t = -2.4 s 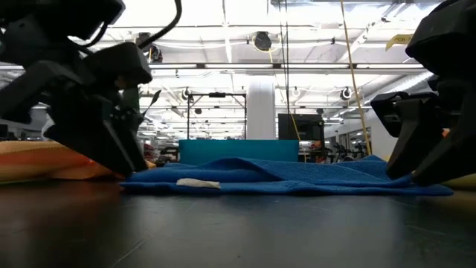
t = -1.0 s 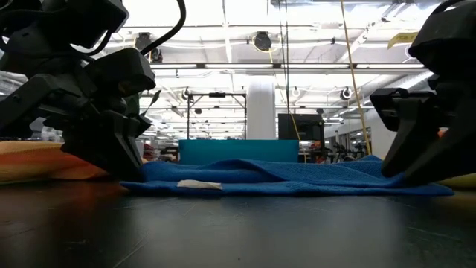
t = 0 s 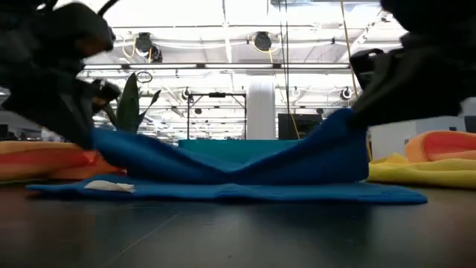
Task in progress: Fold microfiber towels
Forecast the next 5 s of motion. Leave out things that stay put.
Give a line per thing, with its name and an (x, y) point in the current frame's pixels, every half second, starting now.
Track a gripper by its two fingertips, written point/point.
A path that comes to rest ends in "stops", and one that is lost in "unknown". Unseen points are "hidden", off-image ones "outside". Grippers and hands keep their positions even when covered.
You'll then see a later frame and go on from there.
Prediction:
blue microfiber towel: (238, 170) (239, 156) (243, 158) (247, 154) (257, 147) (259, 150) (259, 159) (262, 168) (265, 176) (268, 185) (268, 185)
left gripper: (91, 149)/(95, 144) (132, 117)/(137, 112) (150, 132)/(155, 128) (147, 132)/(152, 128) (134, 123)/(139, 118) (125, 138)/(130, 134) (110, 152)/(117, 146) (124, 135)/(130, 129) (138, 118)/(144, 113) (152, 101)/(158, 96) (197, 105)/(203, 99)
right gripper: (348, 124)/(350, 118) (323, 86)/(326, 82) (328, 110)/(330, 106) (340, 100)/(343, 96) (361, 86)/(364, 81) (365, 89)/(368, 85) (387, 115)/(390, 110) (372, 114)/(374, 108) (357, 112)/(357, 107) (343, 110)/(341, 105) (343, 137)/(343, 132)

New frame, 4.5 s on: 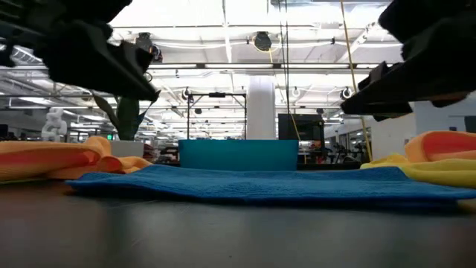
blue microfiber towel: (268, 185) (268, 185) (268, 185) (268, 185) (268, 185) (269, 184) (283, 179) (297, 172) (311, 165) (316, 163) (316, 164)
left gripper: (152, 101)/(158, 96) (197, 105)/(203, 99) (251, 110)/(256, 103) (297, 115)/(302, 107) (317, 118)/(324, 107) (327, 120)/(339, 108) (332, 123)/(343, 108) (340, 109)/(344, 108) (349, 91)/(345, 108) (357, 96)/(342, 118) (365, 116)/(338, 135)
right gripper: (343, 110)/(341, 105) (343, 137)/(343, 132) (350, 157)/(349, 152) (370, 161)/(366, 157) (384, 174)/(375, 170) (381, 172)/(375, 167) (364, 145)/(360, 140) (362, 124)/(358, 119) (364, 106)/(360, 102) stops

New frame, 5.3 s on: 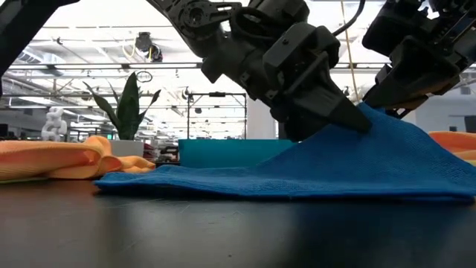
blue microfiber towel: (316, 165) (316, 165) (316, 165) (315, 165) (310, 163) (308, 160) (306, 156) stops
left gripper: (370, 128)/(335, 144) (371, 110)/(347, 128) (366, 118)/(342, 133) (358, 129)/(347, 135) (344, 123)/(338, 126) (340, 116)/(335, 119) (337, 109)/(332, 113) (336, 109)/(331, 112) (336, 112)/(332, 114) (327, 119)/(323, 120) (326, 118)/(321, 119)
right gripper: (366, 106)/(362, 101) (367, 106)/(363, 101) (366, 106)/(362, 101) (369, 105)/(365, 100) (384, 109)/(382, 106) (393, 134)/(397, 140) (402, 160)/(412, 173) (410, 152)/(421, 165) (419, 124)/(426, 130) (401, 143)/(406, 147) (376, 136)/(381, 140)

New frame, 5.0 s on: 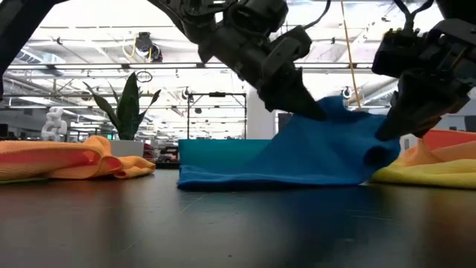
blue microfiber towel: (306, 153) (294, 123) (286, 100) (289, 94) (266, 101) (255, 124) (242, 141) (228, 145) (221, 150) (227, 161) (232, 165)
left gripper: (326, 118)/(321, 119) (292, 68)/(289, 69) (272, 39)/(269, 39) outside outside outside (238, 88)/(237, 85) (210, 106)/(211, 102) (186, 124)/(188, 119) (169, 138)/(176, 133) (154, 129)/(161, 123)
right gripper: (376, 136)/(381, 140) (374, 76)/(378, 80) (372, 40)/(376, 45) outside outside outside (316, 77)/(319, 80) (293, 93)/(296, 97) (288, 105)/(292, 109) (286, 103)/(290, 108) (281, 104)/(285, 110)

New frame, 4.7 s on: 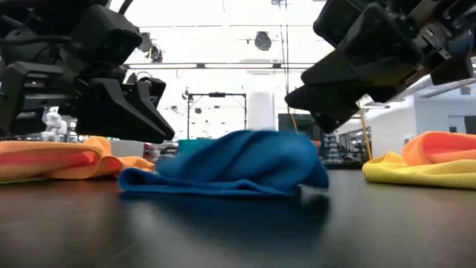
blue microfiber towel: (232, 167) (232, 164) (232, 164) (232, 164) (232, 164) (231, 162) (228, 160) (226, 157) (199, 168) (197, 172) (196, 173)
left gripper: (164, 141)/(174, 136) (147, 121)/(152, 115) (173, 124)/(178, 114) (156, 136)/(171, 124) (159, 167)/(185, 138) (165, 172)/(190, 141) (168, 154)/(184, 132) (170, 135)/(178, 124) (149, 135)/(153, 127) (145, 121)/(168, 105) (169, 132)/(183, 120)
right gripper: (286, 99)/(290, 105) (277, 107)/(282, 113) (281, 127)/(285, 131) (280, 131)/(283, 136) (278, 131)/(282, 136) (277, 133)/(280, 138) (275, 135)/(279, 140) (274, 138)/(278, 142) (269, 146)/(273, 151) (270, 142)/(270, 152) (271, 144)/(270, 157)

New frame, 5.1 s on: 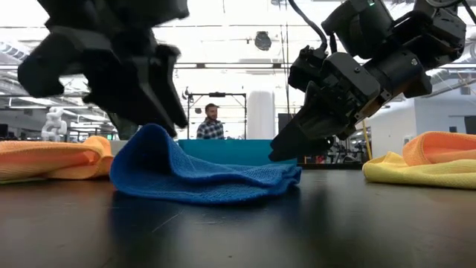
blue microfiber towel: (196, 173) (192, 182) (192, 182) (192, 182) (192, 182) (190, 182) (208, 178) (239, 154) (241, 130) (242, 134) (244, 143)
left gripper: (175, 136)/(186, 125) (117, 169)/(145, 161) (183, 108)/(195, 104) (215, 132)/(219, 128) (211, 158)/(217, 155) (196, 173)/(204, 170) (198, 166)/(204, 163) (216, 125)/(221, 123) (223, 97)/(227, 95) (223, 107)/(227, 105) (223, 123)/(227, 121)
right gripper: (271, 144)/(270, 159) (272, 147)/(272, 161) (279, 155)/(286, 170) (278, 154)/(288, 174) (265, 152)/(277, 176) (254, 159)/(261, 175) (266, 158)/(270, 164) (268, 118)/(271, 121) (264, 101)/(267, 103) (264, 110)/(267, 112) (262, 123)/(265, 125)

